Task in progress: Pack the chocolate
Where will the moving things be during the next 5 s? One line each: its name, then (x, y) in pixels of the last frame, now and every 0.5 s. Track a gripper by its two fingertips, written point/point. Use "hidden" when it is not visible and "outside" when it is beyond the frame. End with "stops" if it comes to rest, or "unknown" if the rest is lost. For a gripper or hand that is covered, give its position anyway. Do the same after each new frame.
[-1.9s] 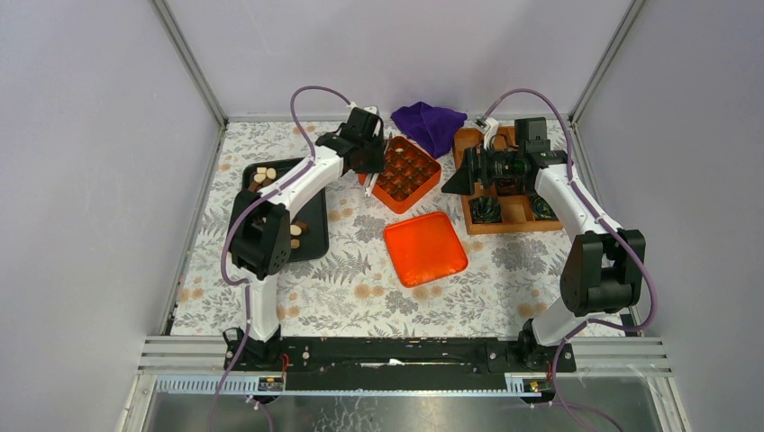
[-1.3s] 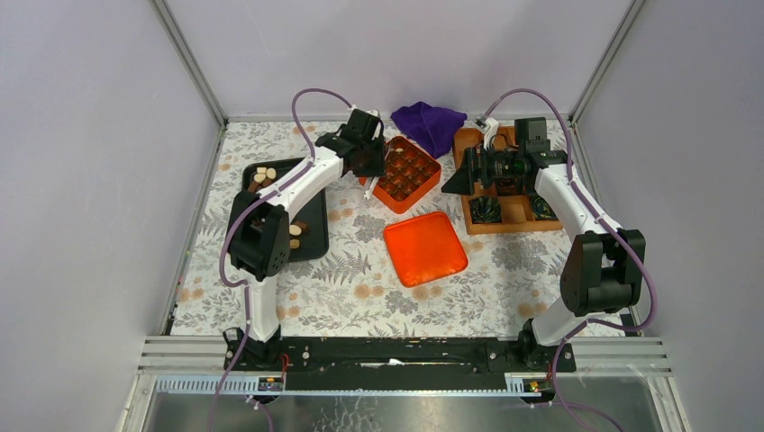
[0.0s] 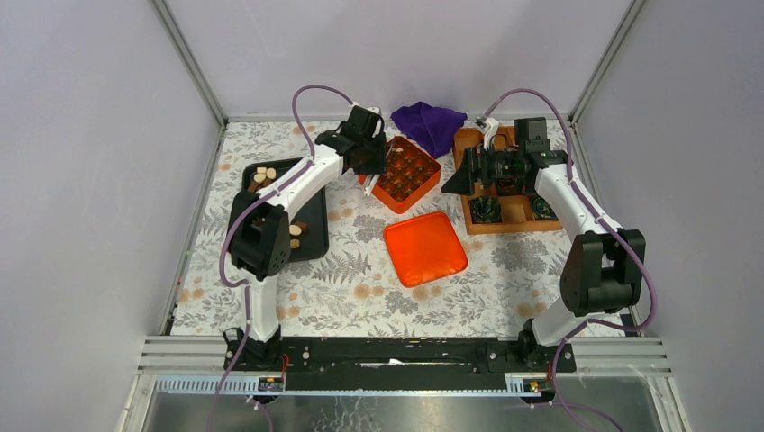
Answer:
metal tongs: (380, 171) (372, 168) (308, 194) (289, 208) (285, 211) (285, 211) (288, 212) (290, 212) (291, 212) (293, 212) (310, 202)
brown chocolate: hidden hidden hidden (296, 202) (296, 202) (296, 202) (299, 202) (301, 203) (301, 204) (304, 203) (330, 187)
robot's left gripper: (372, 171)/(383, 170) (367, 172)/(377, 171) (304, 198)/(314, 196) (281, 214)/(291, 212) (282, 214)/(292, 212) (280, 214)/(290, 212) (283, 216)/(293, 214) (285, 218)/(295, 216) (289, 219)/(300, 216) (291, 220)/(299, 218) (309, 212)/(316, 209)

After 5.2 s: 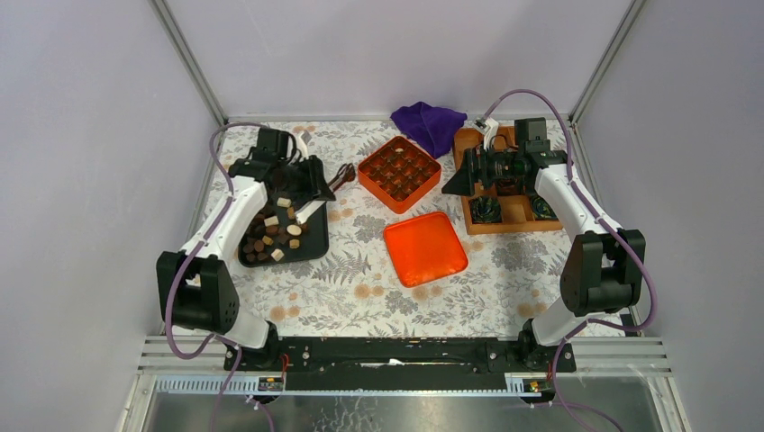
metal tongs: (325, 193) (357, 173) (368, 166) (364, 168) (364, 168) (364, 168) (359, 168) (338, 178) (303, 204) (284, 219) (280, 214)
brown chocolate: (350, 174) (375, 152) (383, 146) (378, 149) (378, 151) stops
robot's left gripper: (328, 199)/(335, 197) (364, 165)/(371, 164) (361, 170)/(369, 170) (358, 174)/(366, 175) (357, 172)/(366, 173) (357, 172)/(366, 173) (356, 172)/(367, 173) (336, 178)/(347, 179) (298, 208)/(309, 207) (279, 227)/(290, 224) (277, 229)/(288, 225)

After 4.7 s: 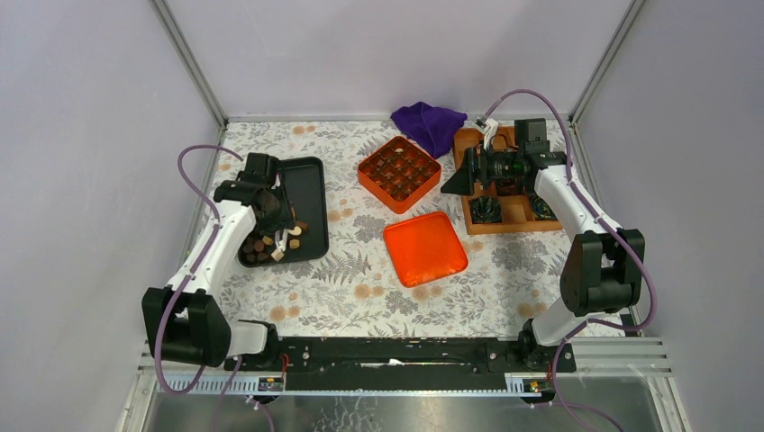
metal tongs: (284, 220) (276, 210) (275, 205) (271, 197) (269, 192) (270, 193) (271, 197) (274, 202) (278, 204) (292, 194) (328, 184)
white chocolate: hidden (270, 174) (285, 194) (287, 196) (288, 197) (286, 199) (284, 202) (283, 204) (289, 198) (308, 177) (346, 159)
robot's left gripper: (279, 230)/(291, 226) (276, 228)/(287, 222) (281, 221)/(291, 214) (275, 205)/(287, 201) (269, 210)/(282, 208) (269, 208)/(282, 207) (271, 210)/(280, 208) (268, 214)/(280, 212) (275, 216)/(284, 213) (284, 200)/(293, 197) (343, 187)/(351, 185)

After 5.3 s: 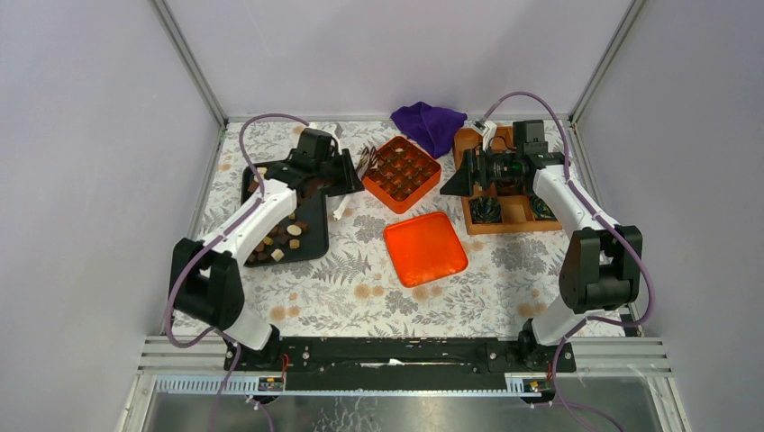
metal tongs: (355, 183) (356, 181) (356, 181) (356, 180) (347, 183) (337, 186) (327, 189) stops
orange compartment box: (400, 174) (400, 174) (400, 174) (400, 174) (400, 174) (400, 174) (400, 174) (400, 174) (400, 173) (405, 149) (403, 145)
brown chocolate: (380, 156) (380, 156) (380, 156) (380, 156) (380, 156) (380, 156) (380, 156) (380, 156) (381, 156) (383, 134) (383, 132)
white chocolate: (370, 159) (369, 162) (369, 167) (368, 171) (368, 172) (368, 172) (368, 172) (368, 174) (369, 177) (372, 159) (372, 157)
robot's left gripper: (353, 188)/(362, 186) (353, 186)/(362, 185) (353, 185)/(361, 184) (351, 186)/(362, 185) (343, 172)/(353, 171) (330, 190)/(340, 189) (324, 194)/(335, 193) (324, 195)/(335, 194) (323, 194)/(334, 193) stops
robot's right gripper: (441, 191)/(453, 183) (441, 191)/(453, 183) (441, 191)/(453, 183) (441, 191)/(453, 183) (441, 191)/(453, 183) (431, 185)/(445, 170) (422, 161)/(431, 151) (424, 163)/(429, 158) (424, 160)/(425, 159) (428, 124)/(429, 123) (427, 130)/(427, 129)

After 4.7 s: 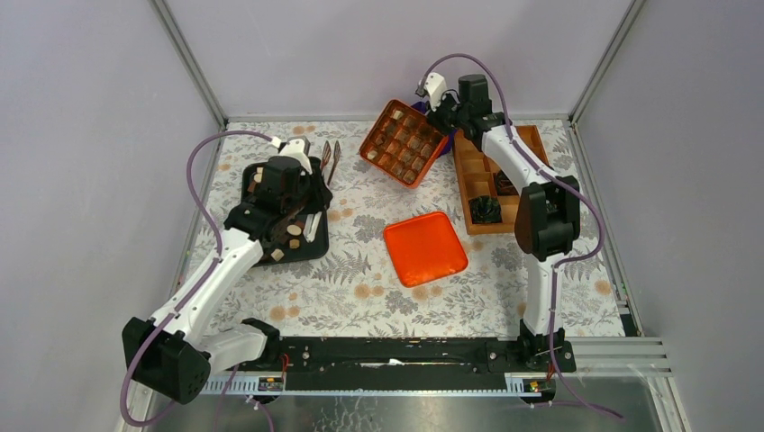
metal tongs: (323, 189) (321, 189) (320, 190) (319, 193) (318, 204) (306, 221) (287, 221) (286, 223) (286, 223) (293, 216) (304, 207)
orange compartment box: (403, 143) (403, 146) (399, 149) (395, 161) (393, 176) stops
brown chocolate: (383, 130) (382, 133) (378, 135) (376, 146) (377, 160) stops
white chocolate: (371, 154) (373, 159) (368, 159) (363, 162) (363, 168) stops
robot's left gripper: (320, 195)/(330, 194) (317, 195)/(328, 194) (317, 195)/(328, 195) (316, 197)/(327, 197) (315, 210)/(326, 209) (302, 227)/(313, 225) (284, 235)/(296, 231) (281, 234)/(294, 231) (281, 234)/(292, 231) (284, 232)/(293, 230) (299, 218)/(307, 215)
robot's right gripper: (428, 121)/(428, 120) (427, 129)/(427, 128) (426, 125)/(427, 123) (423, 147)/(424, 147) (421, 166)/(426, 165) (429, 162)/(442, 156) (434, 185)/(445, 177) (432, 187)/(443, 179) stops

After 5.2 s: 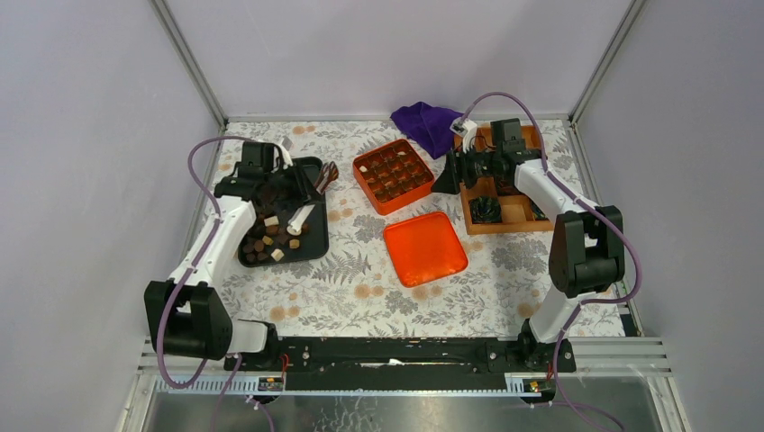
metal tongs: (313, 197) (354, 179) (387, 165) (388, 169) (387, 170) (386, 169) (365, 167) (330, 194) (313, 229) (306, 238) (303, 235)
caramel chocolate: (332, 171) (372, 155) (405, 143) (404, 148) (399, 153) stops
robot's left gripper: (318, 202)/(325, 199) (370, 180)/(377, 177) (384, 169)/(391, 167) (386, 173)/(393, 172) (385, 176)/(393, 175) (385, 173)/(394, 173) (363, 172)/(372, 172) (327, 198)/(337, 198) (313, 238)/(322, 235) (314, 253)/(319, 249) (310, 253)/(319, 245)

